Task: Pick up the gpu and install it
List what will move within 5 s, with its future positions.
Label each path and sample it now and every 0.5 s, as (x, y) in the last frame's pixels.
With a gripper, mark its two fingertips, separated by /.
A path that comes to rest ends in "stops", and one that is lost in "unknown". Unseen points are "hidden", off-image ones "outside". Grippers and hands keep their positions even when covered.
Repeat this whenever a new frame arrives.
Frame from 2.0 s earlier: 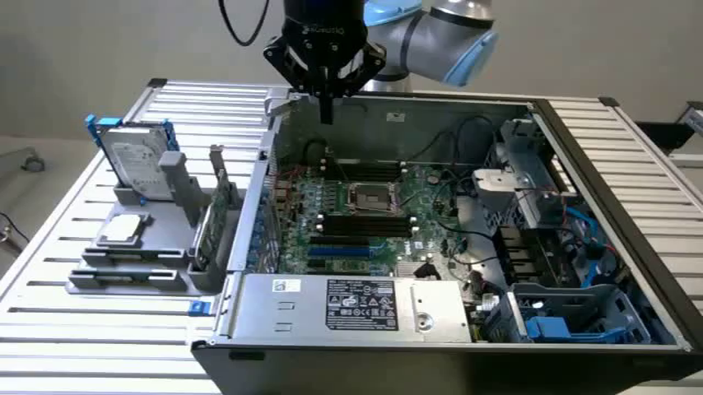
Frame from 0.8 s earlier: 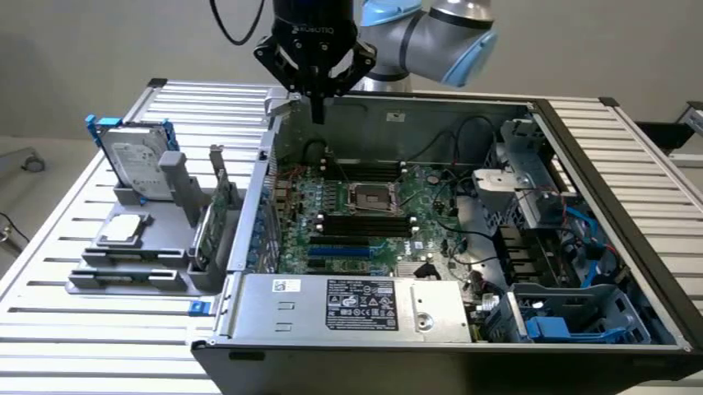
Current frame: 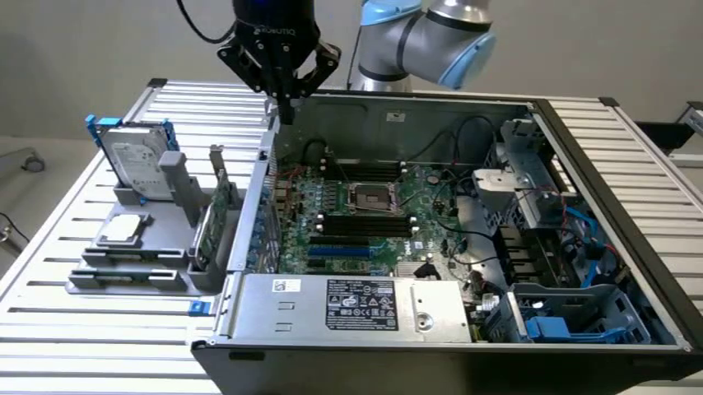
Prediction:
gripper: (285, 120)/(285, 119) (266, 122)/(266, 122) (248, 126)/(248, 126) (231, 130)/(231, 130) (223, 134)/(222, 134) (219, 138)/(219, 138) (217, 141)/(217, 141) (210, 144)/(210, 144) (204, 147)/(203, 147) (202, 150)/(201, 150) (199, 153)/(199, 153)

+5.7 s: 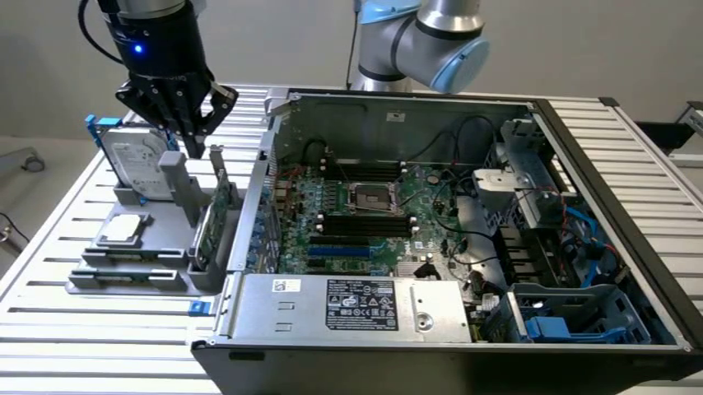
gripper: (197, 153)/(197, 153) (197, 153)/(197, 153) (197, 153)/(196, 153) (205, 154)/(189, 153) (207, 158)/(186, 157) (207, 168)/(186, 166) (207, 176)/(186, 175) (208, 181)/(187, 181) (208, 186)/(187, 186) (207, 191)/(186, 191) (209, 195)/(188, 196)

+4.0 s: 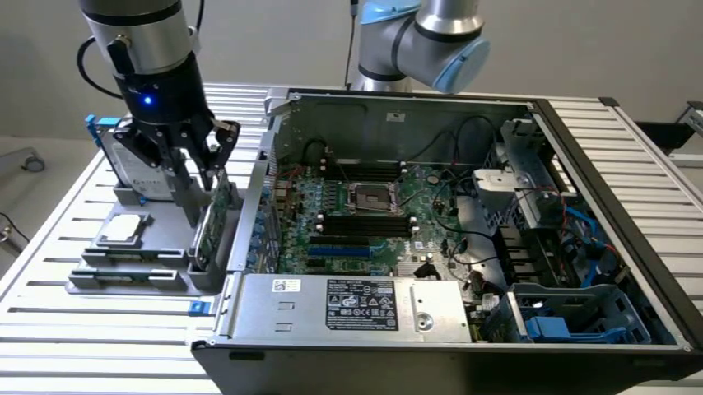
gripper: (208, 186)/(187, 186) (207, 191)/(186, 191) (209, 195)/(188, 196) (211, 200)/(190, 200) (212, 204)/(192, 204) (214, 208)/(194, 208) (216, 211)/(196, 212) stops

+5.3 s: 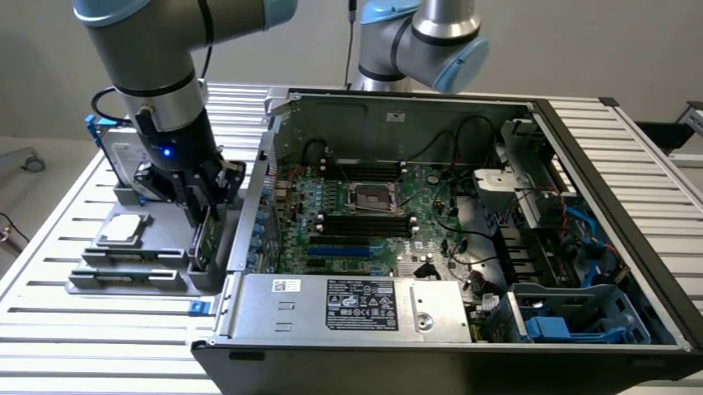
green graphics card: (212, 222) (211, 222) (211, 223) (211, 223) (208, 219) (205, 215) (203, 207) (201, 195) (198, 183) (196, 171) (198, 157)
gripper: (217, 216)/(198, 216) (217, 216)/(198, 216) (214, 216)/(202, 216) (214, 216)/(202, 216) (213, 215)/(202, 215) (210, 206)/(198, 206) (207, 195)/(194, 195) (202, 184)/(190, 184) (199, 171)/(186, 171) (199, 158)/(185, 157) (203, 143)/(189, 143)

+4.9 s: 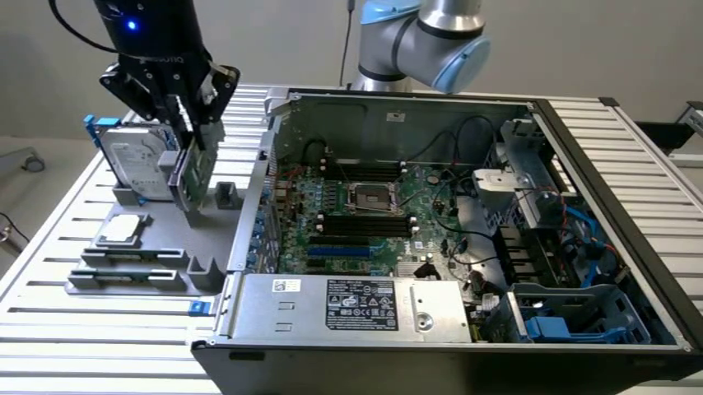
green graphics card: (196, 160) (207, 146) (223, 131) (242, 123) (263, 123) (283, 128) (304, 131) (326, 135) (347, 139) (366, 145) (373, 148)
gripper: (201, 146)/(187, 146) (214, 131)/(199, 131) (229, 115)/(213, 114) (247, 104)/(232, 103) (268, 103)/(253, 102) (290, 107)/(274, 107) (311, 113)/(296, 113) (331, 117)/(316, 117) (350, 121)/(336, 121) (368, 126)/(355, 126) (377, 132)/(364, 132)

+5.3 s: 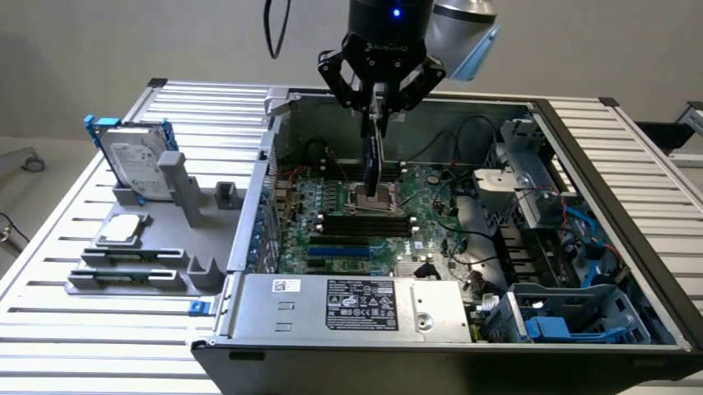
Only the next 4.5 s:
green graphics card: (375, 149) (375, 149) (375, 150) (375, 151) (375, 152) (375, 155) (376, 158) (376, 161) stops
gripper: (376, 132)/(363, 132) (376, 132)/(363, 132) (376, 132)/(363, 132) (376, 132)/(363, 132) (376, 134)/(363, 134) (375, 137)/(362, 138) (374, 139)/(362, 141) (373, 142)/(361, 145) (372, 145)/(361, 148) (371, 148)/(361, 152)

